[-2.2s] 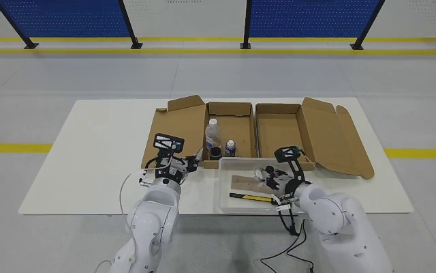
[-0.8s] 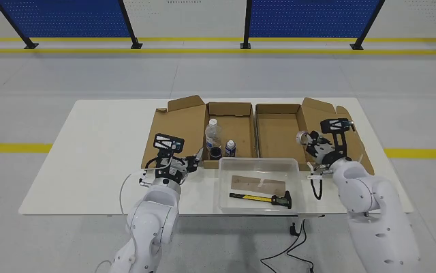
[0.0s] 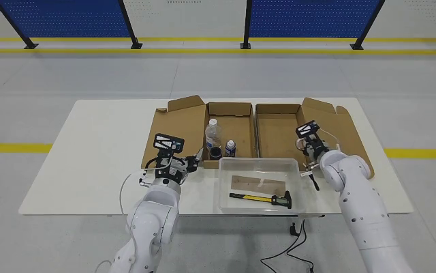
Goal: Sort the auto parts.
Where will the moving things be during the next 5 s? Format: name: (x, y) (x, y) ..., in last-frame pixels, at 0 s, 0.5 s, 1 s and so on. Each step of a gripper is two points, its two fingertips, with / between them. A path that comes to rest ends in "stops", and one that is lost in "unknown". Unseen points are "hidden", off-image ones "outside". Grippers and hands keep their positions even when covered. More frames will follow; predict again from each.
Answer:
white tape roll: (301, 144) (298, 148) (299, 152) (300, 153) hidden (300, 153) stops
robot's right gripper: (306, 140)/(307, 139) (302, 144)/(303, 143) (298, 147)/(305, 143) (292, 135)/(304, 126) (283, 166)/(288, 148) (283, 178)/(282, 158) (285, 186)/(285, 144) (284, 183)/(285, 142) (276, 197)/(278, 158) (275, 193)/(275, 172) (278, 202)/(276, 184)

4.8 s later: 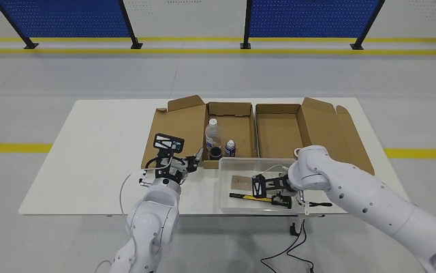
yellow and black caliper: (262, 199) (262, 199) (262, 199) (262, 199) (258, 195) (256, 169) (255, 149) (259, 141) (271, 124) (290, 112) (287, 124)
robot's right gripper: (276, 200)/(274, 181) (280, 205)/(279, 187) (279, 209)/(277, 191) (277, 209)/(275, 192) (271, 197)/(271, 189) (264, 178)/(265, 171) (265, 157)/(269, 150) (261, 158)/(265, 151) (275, 135)/(281, 130) (288, 126)/(295, 124) (283, 140)/(289, 139)

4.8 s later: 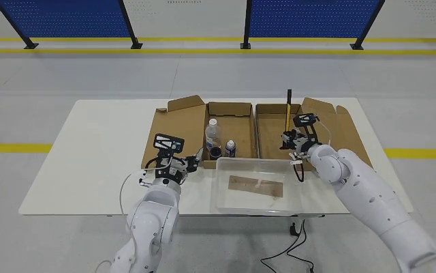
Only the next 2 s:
yellow and black caliper: (287, 121) (286, 129) (285, 136) stops
robot's right gripper: (284, 135)/(290, 134) (284, 142)/(290, 142) (272, 138)/(299, 135) (270, 120)/(302, 107) (307, 136)/(345, 129)

